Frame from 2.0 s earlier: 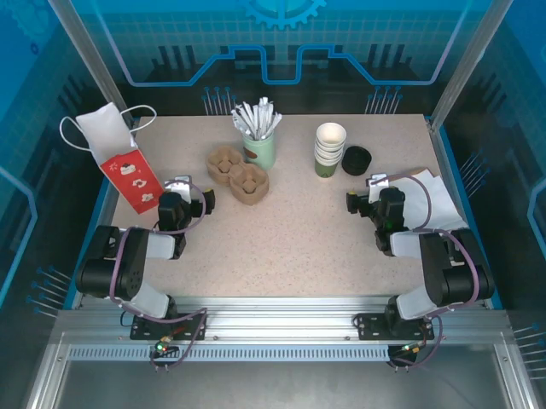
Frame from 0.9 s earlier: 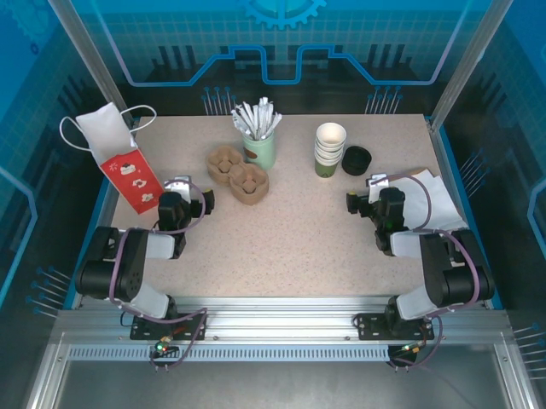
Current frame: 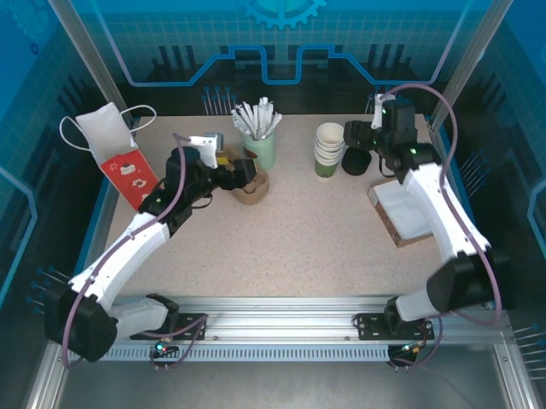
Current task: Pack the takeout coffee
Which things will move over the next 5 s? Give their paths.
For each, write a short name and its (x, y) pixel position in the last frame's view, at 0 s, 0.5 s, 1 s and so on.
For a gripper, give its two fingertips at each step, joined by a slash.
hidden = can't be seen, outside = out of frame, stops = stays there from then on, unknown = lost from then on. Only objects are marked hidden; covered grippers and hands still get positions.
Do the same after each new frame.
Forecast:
green paper cup: (329, 142) (329, 142) (328, 142) (330, 132) (331, 122) (306, 178) (286, 221) stops
robot's left gripper: (227, 160)/(253, 162) (243, 163)/(270, 168) (242, 164)/(269, 169) (241, 163)/(268, 169) (239, 163)/(266, 167) (229, 181)/(255, 184) (222, 189)/(249, 191) (222, 189)/(249, 191) (234, 189)/(259, 191) (250, 181)/(274, 184) (251, 180)/(276, 184)
robot's right gripper: (351, 128)/(377, 130) (342, 134)/(352, 135) (341, 134)/(345, 135) (342, 132)/(344, 132) (347, 113)/(349, 113) (322, 160)/(324, 160) (297, 207)/(298, 207) (295, 211)/(303, 209) (343, 167)/(364, 167) (367, 154)/(382, 156) (366, 157)/(374, 158)

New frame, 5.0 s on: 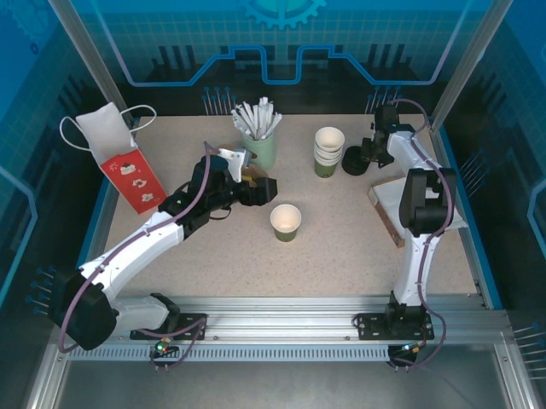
black cup lid: (357, 158) (357, 158) (357, 158) (359, 156) (354, 144) (307, 142) (287, 144) (270, 145) (269, 143) (269, 143) (269, 153)
robot's left gripper: (251, 180)/(276, 184) (251, 181)/(276, 184) (251, 181)/(276, 184) (250, 182)/(275, 186) (247, 181)/(271, 182) (245, 158)/(257, 151) (258, 151)/(261, 138) (263, 146)/(265, 134) stops
robot's right gripper: (366, 157)/(374, 158) (367, 155)/(372, 156) (367, 157)/(371, 158) (368, 156)/(371, 157) (376, 149)/(378, 150) (306, 146)/(307, 147) (279, 146)/(279, 147) (273, 147)/(273, 148) stops

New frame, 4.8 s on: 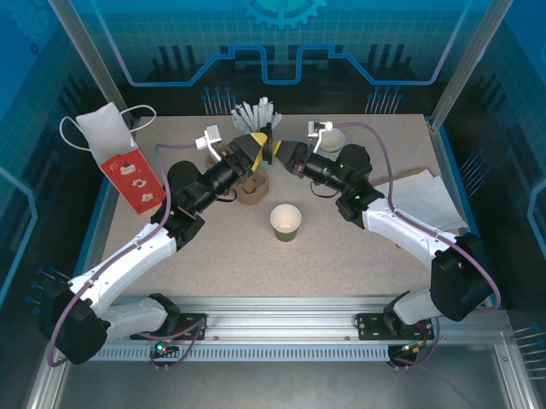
black cup lid: (269, 143) (268, 169) (271, 193) (284, 209) (287, 216) (286, 217) stops
robot's left gripper: (263, 147)/(265, 137) (252, 154)/(256, 146) (262, 199)/(281, 203) (279, 205)/(296, 214) (279, 208)/(295, 218) (279, 209)/(295, 220) (278, 209)/(294, 220) (276, 211)/(293, 222) (277, 213)/(293, 223) (274, 212)/(295, 225) (272, 208)/(297, 222)
robot's right gripper: (270, 146)/(270, 147) (274, 146)/(277, 150) (322, 173)/(346, 172) (332, 192)/(358, 189) (332, 194)/(358, 190) (332, 194)/(358, 190) (332, 194)/(358, 190) (332, 196)/(358, 192) (332, 201)/(358, 197) (331, 202)/(356, 198) (326, 204)/(350, 201)

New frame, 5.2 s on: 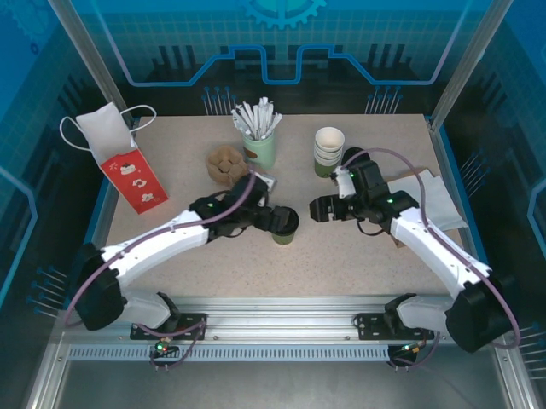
green paper cup: (283, 226) (284, 226) (285, 226) (286, 226) (286, 226) (289, 225) (302, 226) (312, 225) stops
black cup lid: (283, 221) (284, 221) (285, 221) (286, 221) (286, 221) (289, 220) (302, 221) (312, 221) stops
robot's left gripper: (257, 205)/(282, 215) (258, 217)/(275, 218) (264, 218)/(276, 219) (262, 219)/(279, 218) (267, 223)/(280, 220) (273, 223)/(284, 220) (287, 223)/(298, 221) (293, 219)/(308, 217) (232, 176)/(254, 176) (222, 164)/(242, 171) (230, 168)/(243, 175)
robot's right gripper: (312, 209)/(335, 206) (294, 218)/(311, 215) (294, 217)/(306, 216) (295, 217)/(309, 215) (291, 217)/(305, 217) (296, 218)/(308, 219) (307, 217)/(318, 218) (322, 216)/(337, 218) (309, 195)/(330, 187) (306, 197)/(327, 189) (305, 198)/(326, 191)

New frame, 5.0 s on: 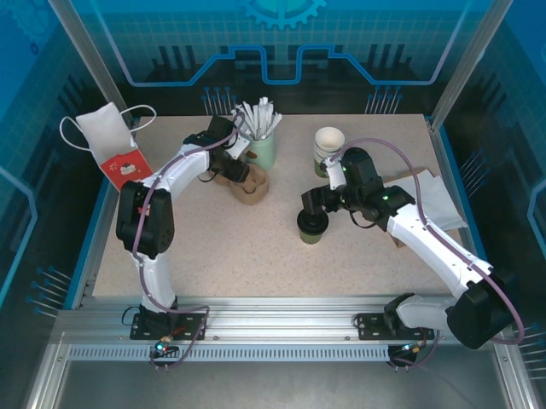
brown pulp cup carrier: (237, 173) (237, 173) (237, 172) (235, 171) (233, 168) (233, 172) (242, 225) (256, 253) (259, 259) stops
robot's left gripper: (230, 168)/(242, 175) (232, 169)/(241, 174) (231, 169)/(241, 174) (228, 169)/(239, 174) (228, 168)/(238, 173) (221, 158)/(233, 161) (234, 222)/(246, 225) (249, 257)/(263, 259) (249, 245)/(270, 248) (177, 161)/(201, 153) (121, 136)/(145, 124)
robot's right gripper: (305, 198)/(326, 191) (304, 199)/(325, 192) (304, 200)/(324, 193) (303, 201)/(324, 193) (303, 202)/(323, 194) (306, 201)/(327, 194) (313, 196)/(335, 187) (315, 200)/(337, 190) (317, 202)/(339, 192) (295, 211)/(315, 196) (285, 210)/(304, 193)

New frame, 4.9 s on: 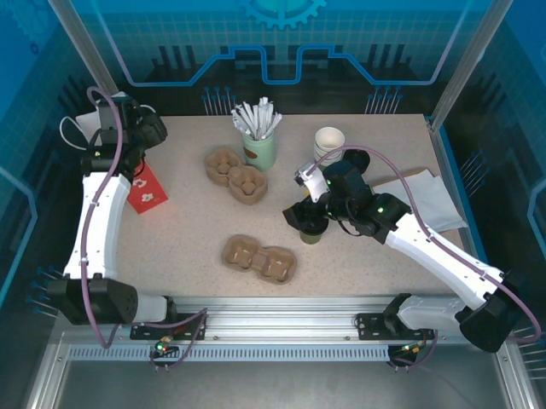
red and white paper bag: (123, 159) (123, 159) (123, 160) (125, 161) (130, 163) (138, 168) (149, 174) (171, 178) (205, 176) (239, 174) (264, 171)
robot's left gripper: (129, 135)/(153, 124) (106, 132)/(128, 120) (123, 132)/(136, 125) (128, 129)/(129, 129) (129, 133)/(130, 133) (153, 152)/(154, 152) (148, 159)/(149, 160) (154, 169)/(155, 169) (170, 175)/(171, 176) (216, 171)/(217, 172) (259, 162)/(259, 162)
robot's right gripper: (286, 210)/(306, 194) (279, 210)/(297, 193) (279, 210)/(297, 193) (278, 212)/(296, 195) (281, 211)/(300, 194) (265, 207)/(283, 194) (248, 209)/(264, 199) (233, 197)/(249, 189) (231, 189)/(247, 180) (300, 162)/(321, 155) (324, 174)/(346, 167)

